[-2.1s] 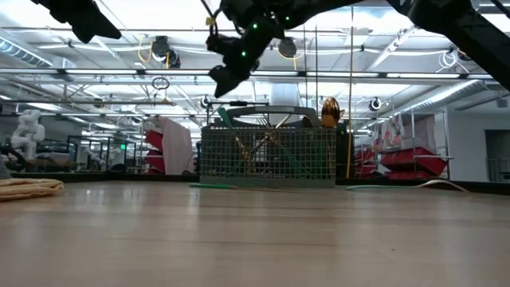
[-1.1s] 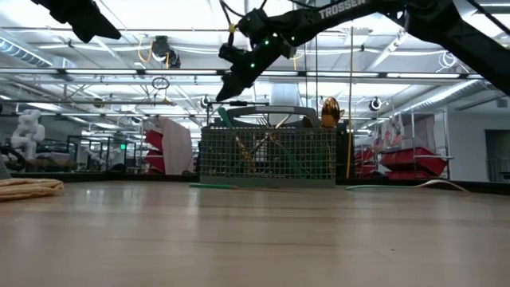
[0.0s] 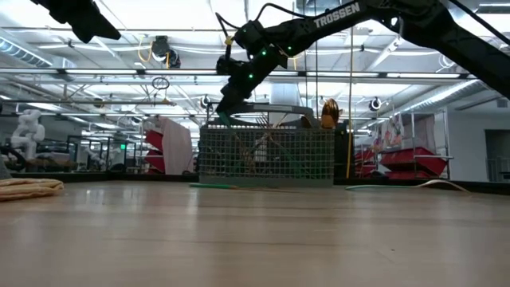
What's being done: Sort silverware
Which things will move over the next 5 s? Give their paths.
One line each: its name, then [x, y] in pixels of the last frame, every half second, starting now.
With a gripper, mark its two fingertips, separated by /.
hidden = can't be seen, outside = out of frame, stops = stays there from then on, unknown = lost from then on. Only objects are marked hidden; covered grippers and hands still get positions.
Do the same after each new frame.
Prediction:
green-handled gold knife: [237, 141] [232, 118] [226, 94] [221, 71] [213, 46] [206, 22] [200, 3] stops
robot's left gripper: [120, 39]/[119, 39] [119, 40]/[119, 39] [119, 41]/[118, 40] [135, 57]/[135, 56] [170, 41]/[171, 38] [193, 38]/[195, 34] [201, 23]/[202, 17] [205, 19]/[206, 16] [205, 18]/[205, 17] [197, 35]/[197, 35] [179, 37]/[179, 37]
robot's right gripper: [216, 109]/[217, 108] [214, 104]/[214, 104] [201, 72]/[201, 72] [194, 24]/[194, 24] outside outside outside outside outside outside outside

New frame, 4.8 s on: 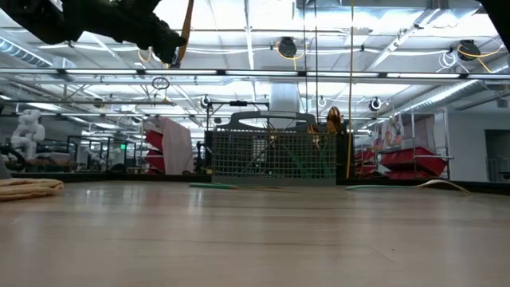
green-handled gold knife: [190, 6] [210, 3] [210, 18] [221, 83] [227, 107] [231, 121] [236, 134] [241, 140] [246, 146] [250, 151] [250, 151]
robot's left gripper: [185, 39]/[185, 39] [182, 39]/[182, 39] [203, 70]/[203, 70] [206, 83]/[206, 83] [210, 87]/[210, 87] [219, 100]/[219, 100] [225, 104]/[225, 104] [225, 104]/[222, 106] [226, 58]/[223, 63] outside outside
robot's right gripper: outside outside outside outside outside outside outside outside outside [292, 42]/[292, 42] [248, 114]/[252, 113]

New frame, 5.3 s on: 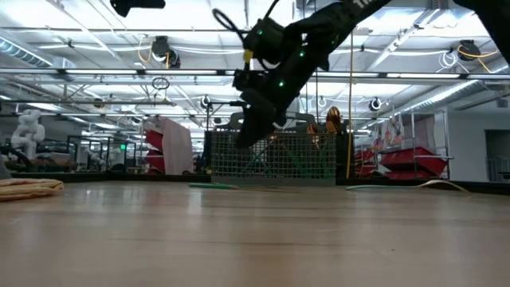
green-handled gold knife: [241, 188] [237, 187] [234, 185] stops
robot's left gripper: [164, 4]/outside [164, 12]/[162, 9] [164, 16]/[162, 13] [163, 17]/[161, 14] [160, 41]/[159, 40] [152, 52]/[153, 52] [144, 71]/[145, 72] [141, 78]/[143, 79] [148, 83]/[151, 83] [173, 126]/[174, 126] [214, 153]/[214, 153]
robot's right gripper: [234, 145]/[240, 145] [259, 186]/[263, 185] [272, 208]/[274, 207] [268, 197]/[268, 197] [244, 145]/[244, 145] [242, 151]/[240, 147] [252, 176]/[246, 172] [242, 165]/[239, 162] [250, 161]/[250, 161] [262, 35]/[262, 35] outside

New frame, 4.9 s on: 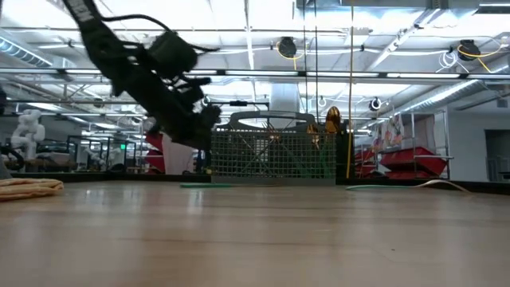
green-handled gold knife: [230, 186] [230, 186] [245, 188] [269, 195] [275, 197] [275, 197] [275, 197] [274, 195] [270, 191] [277, 195] [277, 195]
robot's left gripper: [207, 147]/[207, 147] [219, 182]/[219, 182] [228, 198]/[228, 198] [249, 195]/[249, 195] [223, 158]/[223, 158] [209, 92]/[208, 90] [201, 99]/[198, 97] [180, 119]/[177, 119] [174, 118]/[172, 119] [157, 89]/[155, 90] [146, 83]/[144, 84]
robot's right gripper: outside outside outside outside [346, 118]/[335, 116] [304, 164]/[285, 156] [299, 204]/[278, 194] [293, 221]/[292, 221] [291, 191]/[291, 191] [272, 158]/[272, 158] [272, 193]/[265, 191]

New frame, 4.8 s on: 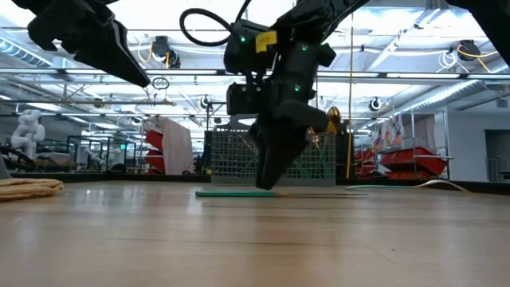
green-handled gold knife: [277, 195] [277, 195] [279, 195] [278, 164] [278, 133] [282, 104] [286, 87] [277, 113] [269, 140] [263, 150] [262, 152]
robot's left gripper: [148, 83]/[146, 84] [146, 83]/[144, 84] [133, 111]/[131, 113] [126, 113]/[124, 115] [127, 112]/[125, 114] [130, 109]/[129, 111] [134, 104]/[133, 106] [136, 102]/[135, 104] [139, 97]/[139, 100] [144, 88]/[145, 90] [143, 91]/[144, 93]
robot's right gripper: [261, 186]/[256, 185] [270, 211]/[264, 204] [289, 225]/[288, 224] [273, 193]/[273, 193] [258, 152]/[258, 152] [280, 99]/[280, 99] [278, 86]/[278, 86] [277, 115]/[277, 115] [280, 126]/[273, 122] [273, 91]/[267, 81] [299, 132]/[296, 132]

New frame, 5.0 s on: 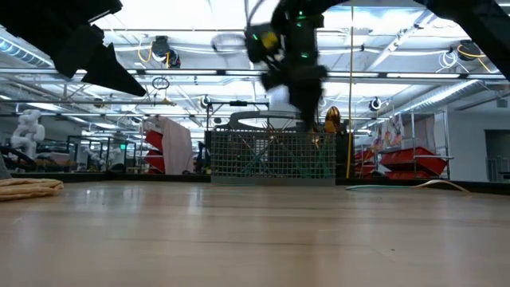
green-handled gold fork: [410, 186] [410, 186] [405, 181] [400, 176] [374, 148] [335, 106] [313, 110] [305, 128] [297, 143] [292, 151] [292, 151]
robot's left gripper: [143, 91]/[144, 93] [138, 102]/[138, 105] [139, 104]/[140, 106] [140, 103]/[141, 105] [140, 103]/[141, 105] [140, 103]/[141, 105] [140, 103]/[141, 105] [141, 101]/[142, 103] [141, 102]/[142, 104] stops
robot's right gripper: [299, 132]/[296, 132] [367, 160]/[364, 159] [423, 183]/[421, 180] [418, 194]/[418, 194] [381, 132]/[381, 131] [326, 69]/[326, 69] [324, 94]/[324, 94] [320, 110]/[320, 110] [318, 118]/[310, 115] [311, 96]/[302, 89] [295, 91]/[287, 82]

